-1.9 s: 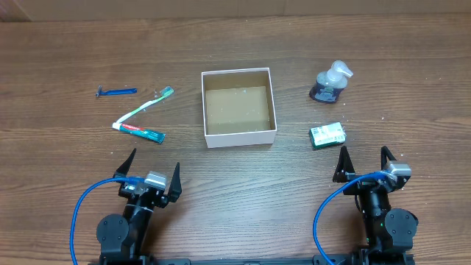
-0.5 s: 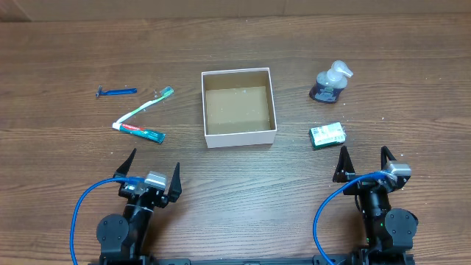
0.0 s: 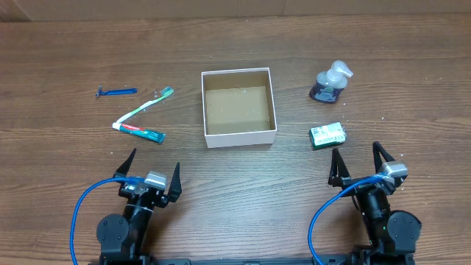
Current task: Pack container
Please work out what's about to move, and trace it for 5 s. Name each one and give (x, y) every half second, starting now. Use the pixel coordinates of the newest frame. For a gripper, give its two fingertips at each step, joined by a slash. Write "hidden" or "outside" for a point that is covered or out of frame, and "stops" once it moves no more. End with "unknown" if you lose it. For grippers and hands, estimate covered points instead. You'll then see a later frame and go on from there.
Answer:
soap pump bottle: (330, 83) (330, 83) (330, 83) (329, 84) (336, 85) (262, 66) (248, 72) (234, 78) (222, 83) stops
robot's right gripper: (335, 149)/(373, 143) (327, 52)/(361, 48) (324, 61)/(357, 58) (330, 71)/(342, 70) (337, 64)/(347, 64) (259, 49)/(268, 43) (218, 61)/(227, 57) (223, 59)/(232, 56) (215, 65)/(223, 62) (214, 66)/(222, 63) (206, 67)/(220, 62)

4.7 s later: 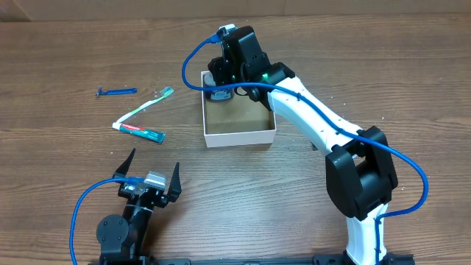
green and white soap packet: (327, 135) (327, 135) (327, 135) (327, 135) (327, 135) (321, 134) (311, 125) (281, 81) (264, 89) (251, 96) (254, 99)
robot's right gripper: (213, 67)/(222, 64) (204, 65)/(221, 59) (288, 44)/(318, 46) (332, 109)/(355, 123) (322, 127)/(339, 145) (314, 128)/(323, 137) (313, 115)/(325, 121) (267, 77)/(277, 79) (249, 93)/(260, 93) (248, 90)/(263, 91) (247, 95)/(267, 95)

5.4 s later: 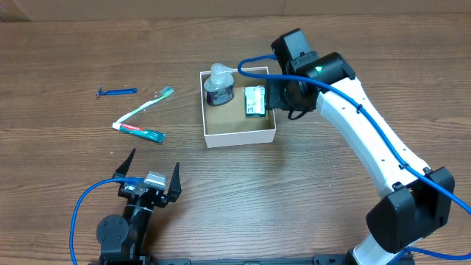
robot's left gripper: (137, 150)/(176, 163) (137, 150)/(176, 163) (137, 150)/(176, 163) (137, 150)/(176, 163) (137, 150)/(176, 163) (136, 150)/(175, 163) (148, 120)/(187, 142) (158, 89)/(189, 95) (133, 138)/(155, 115) (135, 138)/(139, 133) (144, 129)/(144, 129)
robot's right gripper: (272, 102)/(295, 103) (282, 127)/(304, 129) (276, 129)/(298, 131) (272, 130)/(294, 133) (282, 117)/(309, 121) (379, 93)/(409, 114) stops

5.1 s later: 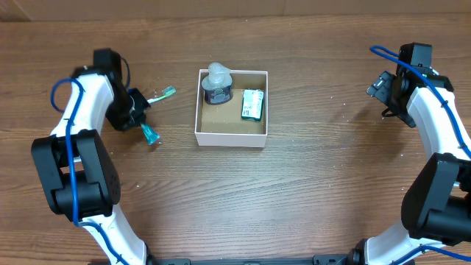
teal toothpaste tube: (143, 122) (216, 88) (221, 114) (227, 120) stops
green and white toothbrush: (147, 102) (147, 102) (147, 102) (147, 102) (147, 102) (147, 102) (147, 102) (147, 102) (149, 112) (159, 123) (186, 90)
robot's left gripper: (143, 120)/(143, 120) (212, 79)/(212, 79) (221, 112)/(222, 113) (235, 114)/(237, 142) (214, 73)/(237, 105) (115, 75)/(151, 76) (155, 85)/(183, 97) (144, 95)/(170, 107) (152, 107)/(159, 108) (161, 115)/(161, 115) (160, 61)/(160, 61)

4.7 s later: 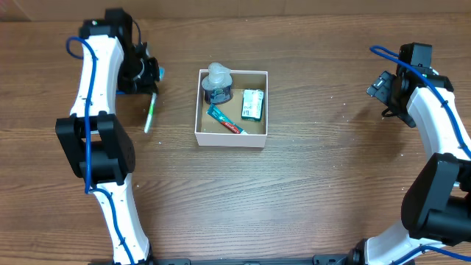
green and white toothbrush: (154, 99) (215, 82) (231, 98) (235, 123) (237, 131) stops
blue razor: (116, 92) (116, 92) (116, 92) (116, 92) (116, 92) (116, 92) (116, 92) (123, 95) (140, 63) (189, 56) (238, 94)
robot's left gripper: (157, 95)/(158, 95) (217, 65)/(217, 65) (241, 111)/(242, 111) (231, 93)/(246, 118) (87, 50)/(126, 43) (128, 80)/(153, 82) (105, 89)/(132, 98) (124, 95)/(125, 95) (129, 59)/(130, 59) (246, 50)/(246, 50) (239, 99)/(239, 99)

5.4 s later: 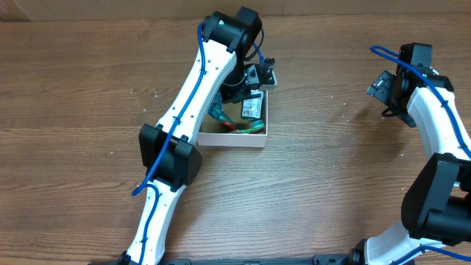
blue razor: (237, 99) (234, 122) stops
robot's left gripper: (237, 98)/(238, 101) (243, 76)/(246, 102) (79, 53)/(130, 53) (85, 54)/(135, 52) outside/(67, 150) (75, 98)/(128, 96) (111, 134)/(152, 134) (116, 150)/(153, 145) (123, 160)/(156, 152) stops

